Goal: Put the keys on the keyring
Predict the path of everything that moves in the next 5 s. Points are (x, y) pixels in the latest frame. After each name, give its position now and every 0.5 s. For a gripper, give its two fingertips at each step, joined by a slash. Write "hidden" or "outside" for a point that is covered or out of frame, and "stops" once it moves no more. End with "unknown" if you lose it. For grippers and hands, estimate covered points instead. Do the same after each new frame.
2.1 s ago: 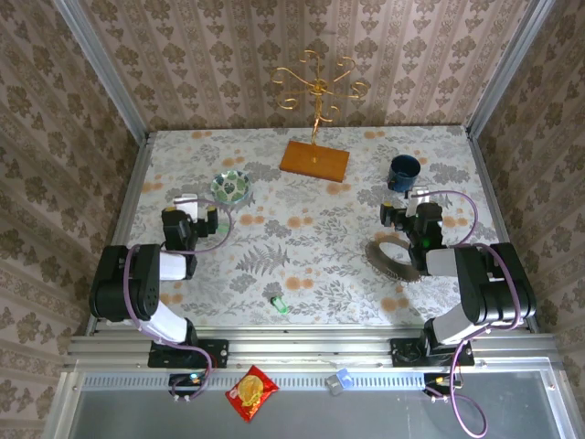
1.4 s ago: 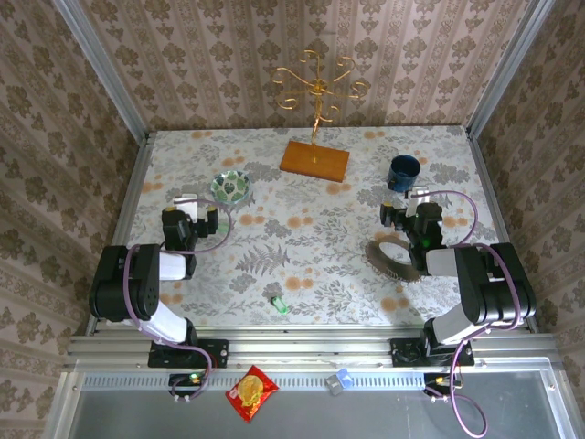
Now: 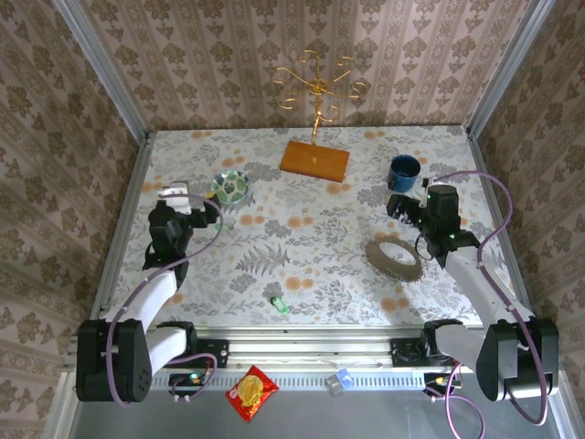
large metal keyring disc: (394, 259) (394, 259) (394, 259) (394, 259) (393, 258) (388, 250) (369, 233) (339, 218) (314, 228) (315, 240) (308, 241)
robot's left gripper: (179, 194)/(211, 193) (246, 204)/(274, 214) (252, 207)/(280, 218) (250, 206)/(279, 216) (249, 206)/(278, 216) (248, 202)/(277, 212) (236, 185)/(268, 199) (227, 161)/(252, 177) (275, 189)/(284, 208) (295, 212)/(297, 228) (303, 228)/(303, 239)
robot's right gripper: (395, 199)/(421, 207) (375, 234)/(387, 237) (372, 237)/(383, 237) (372, 239)/(380, 238) (374, 238)/(376, 238) (373, 230)/(374, 230) (363, 203)/(363, 203) (338, 197)/(339, 197) (318, 215)/(318, 214) (313, 223)/(313, 222) (310, 225)/(310, 225)

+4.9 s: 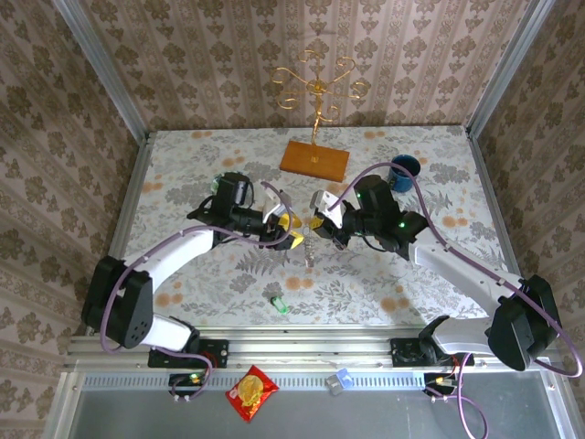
robot's left gripper: (301, 226)/(302, 239) (304, 232)/(304, 241) (305, 231)/(305, 240) (306, 235)/(306, 243) (300, 234)/(300, 248) (298, 229)/(299, 241) (302, 235)/(303, 242) (302, 237)/(302, 238) (301, 241)/(301, 241) stops
robot's right gripper: (310, 225)/(310, 225) (309, 225)/(309, 224) (308, 225)/(308, 224) (307, 224)/(307, 224) (308, 224)/(308, 224) (308, 233)/(308, 233) (305, 237)/(305, 237) (305, 241)/(307, 230) (320, 245)/(321, 237) (310, 245)/(311, 238) (309, 245)/(310, 237)

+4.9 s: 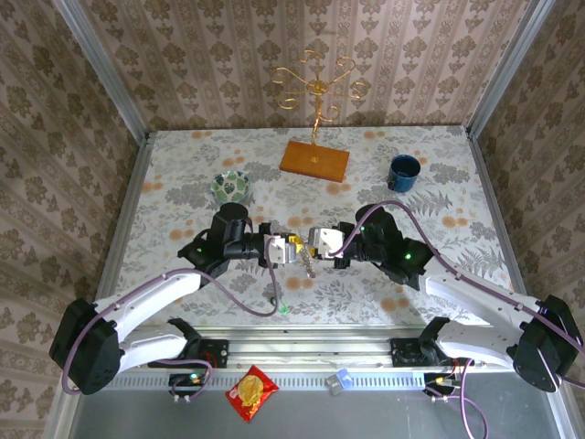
large metal keyring disc: (305, 253) (303, 244) (297, 228) (292, 224) (291, 231) (287, 240) (282, 243) (282, 244) (285, 246) stops
robot's left gripper: (302, 243)/(302, 243) (298, 239)/(298, 239) (290, 208)/(290, 208) (291, 203)/(291, 203) (280, 216)/(280, 215) (284, 226)/(284, 226) (288, 228)/(288, 228) stops
robot's right gripper: (309, 247)/(309, 238) (314, 246)/(316, 237) (302, 254)/(304, 244) (289, 258)/(292, 249) (294, 257)/(296, 250) (290, 243)/(293, 237) (288, 240)/(291, 233) (289, 236)/(293, 229) stops

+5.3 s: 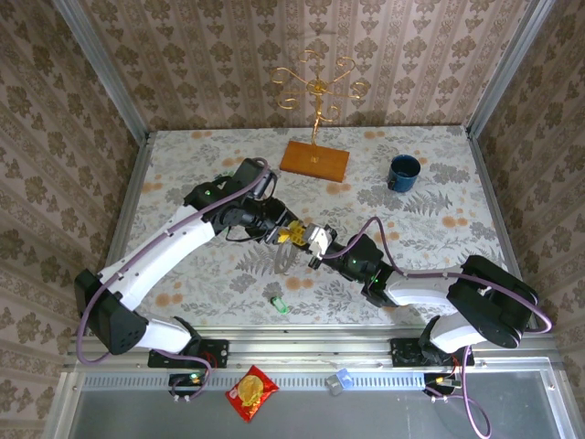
large metal keyring disc: (287, 247) (292, 246) (299, 251) (299, 255) (300, 260) (301, 264) (301, 263) (302, 266) (302, 266) (302, 265) (285, 250)
robot's left gripper: (289, 233)/(294, 226) (256, 201)/(270, 199) (278, 224)/(283, 239) (296, 238)/(296, 248) (299, 246)/(299, 247) (298, 250)/(298, 250) (300, 249)/(300, 249) (300, 251)/(300, 251) (301, 250)/(301, 254) (301, 251)/(301, 251) (282, 227)/(282, 228)
robot's right gripper: (291, 231)/(291, 231) (299, 231)/(299, 231) (303, 234)/(303, 234) (302, 240)/(302, 240) (301, 246)/(301, 245) (306, 253)/(307, 244) (306, 251)/(306, 247) (304, 250)/(304, 250) (304, 252)/(304, 251) (303, 251)/(303, 250) (316, 241)/(320, 231)

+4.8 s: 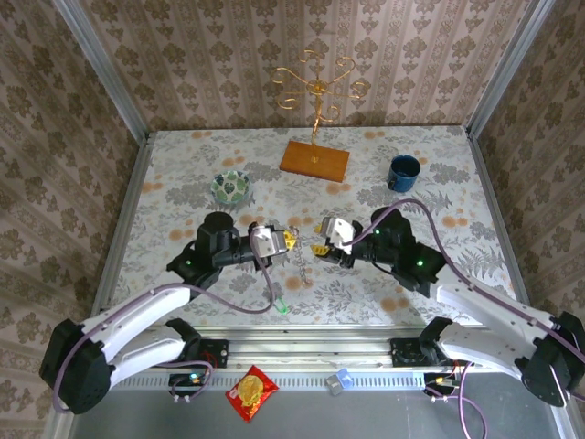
large metal keyring disc: (300, 256) (262, 240) (231, 239) (207, 245) (194, 247) (199, 245) (229, 244) (245, 243) (251, 245) (259, 249) (273, 257)
key with green tag: (279, 305) (279, 305) hidden hidden hidden hidden hidden (335, 280) stops
robot's left gripper: (294, 239)/(294, 240) (256, 218)/(257, 219) (211, 221)/(211, 221) (188, 229)/(188, 229) (172, 231)/(172, 231) (181, 229)/(182, 229) (218, 225)/(218, 225) (238, 226)/(238, 226) (241, 223)/(242, 223) (253, 230)/(253, 230) (265, 238)/(265, 238)
robot's right gripper: (312, 245)/(315, 231) (307, 259)/(312, 252) (287, 296)/(295, 288) (276, 307)/(287, 296) (275, 308)/(287, 297) (293, 298)/(300, 292) (332, 285)/(340, 280) (329, 272)/(341, 271) (327, 268)/(337, 271) (333, 257)/(343, 258) (332, 268)/(340, 267)

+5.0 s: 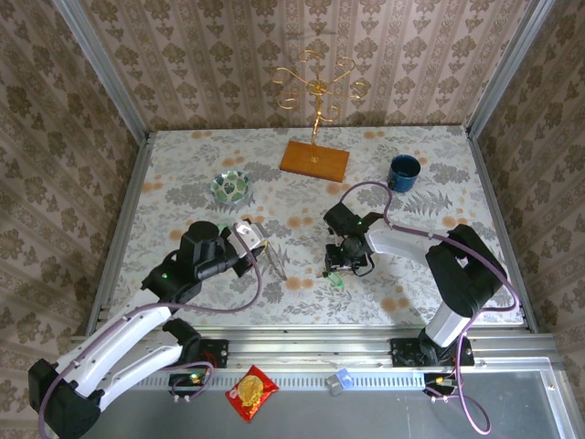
large metal keyring disc: (273, 257) (275, 256) (276, 257) (276, 259) (277, 260) (279, 260) (289, 267) (300, 277) (303, 278) stops
key with green tag: (333, 278) (333, 278) (330, 279) (330, 279) (330, 279) (331, 271) (333, 256) (328, 253) (318, 260) (312, 263) (311, 262)
robot's left gripper: (265, 238)/(265, 238) (269, 240)/(269, 240) (270, 240)/(270, 240) (271, 241)/(271, 241) (271, 241)/(271, 241) (273, 241)/(273, 241) (284, 248)/(284, 248) (298, 259)/(298, 259) stops
robot's right gripper: (332, 268)/(340, 267) (330, 270)/(336, 270) (328, 270)/(331, 270) (326, 267)/(330, 267) (329, 269)/(329, 269) (328, 263)/(329, 263) (333, 245)/(333, 245) (332, 250)/(332, 250) (315, 259)/(315, 259) (310, 259)/(310, 259) (310, 257)/(310, 257)

